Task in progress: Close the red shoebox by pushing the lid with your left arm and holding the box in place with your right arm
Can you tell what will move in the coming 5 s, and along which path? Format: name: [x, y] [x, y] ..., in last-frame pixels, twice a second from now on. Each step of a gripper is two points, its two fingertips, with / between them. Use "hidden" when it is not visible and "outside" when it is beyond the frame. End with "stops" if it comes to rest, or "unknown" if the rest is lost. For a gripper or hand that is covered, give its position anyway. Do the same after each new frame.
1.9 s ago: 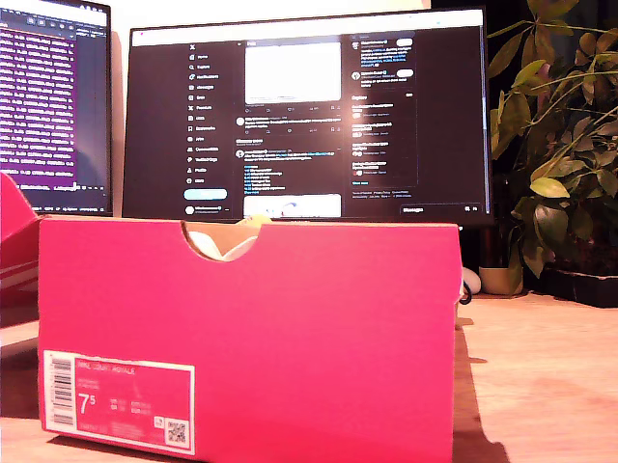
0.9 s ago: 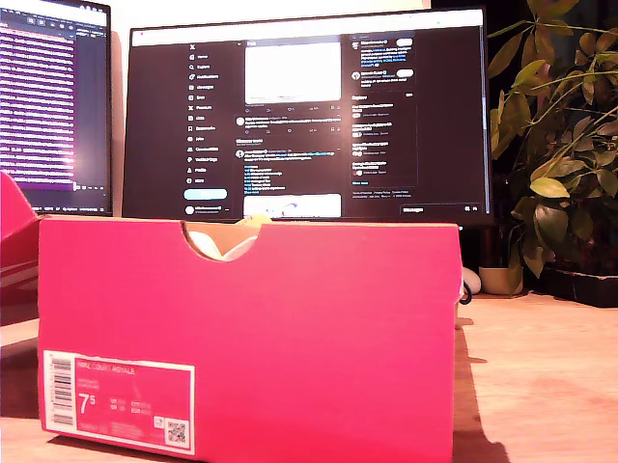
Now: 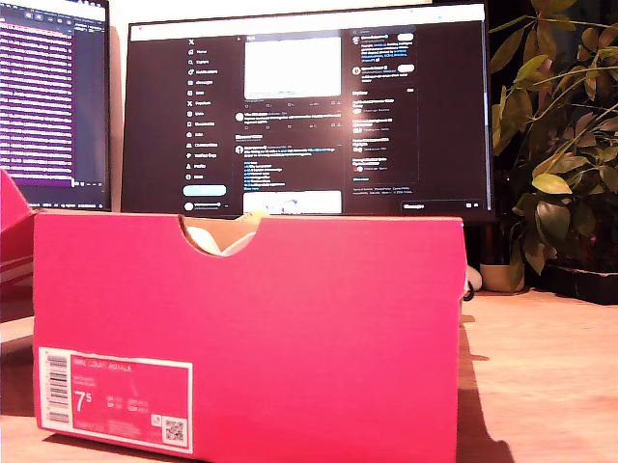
red shoebox: [241, 334] [241, 334] [241, 334] [240, 333] [231, 331] [226, 327] [219, 314] [211, 284] [215, 283] [227, 316] [226, 331]
left gripper: outside outside outside outside outside outside outside outside [162, 63]/[159, 68] [226, 41]/[222, 46] [231, 38]/[228, 44]
right gripper: outside [529, 252]/[533, 258] [497, 265]/[500, 273] [458, 283]/[461, 291] [428, 288]/[430, 296] [420, 289]/[422, 297] [419, 289]/[421, 297] [418, 289]/[420, 297] [425, 289]/[428, 297] [438, 247]/[441, 256] [443, 145]/[446, 154]

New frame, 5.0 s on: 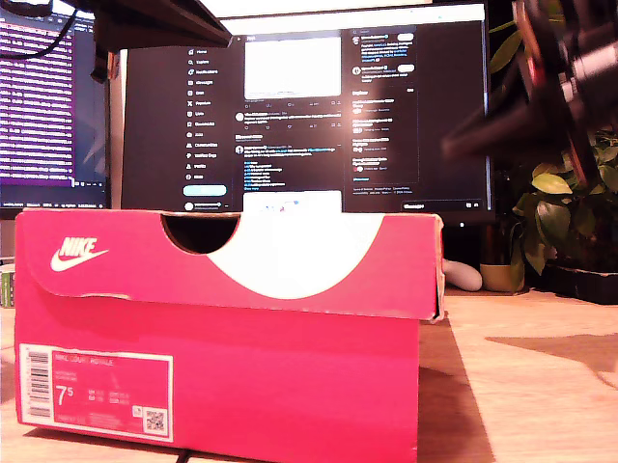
left gripper: [231, 38]/[228, 44] [196, 39]/[193, 46] [162, 41]/[159, 47] [134, 42]/[131, 48] outside outside outside outside outside outside outside
right gripper: [443, 145]/[446, 154] [453, 134]/[456, 143] [463, 124]/[466, 131] [471, 116]/[474, 122] outside outside outside outside outside outside outside

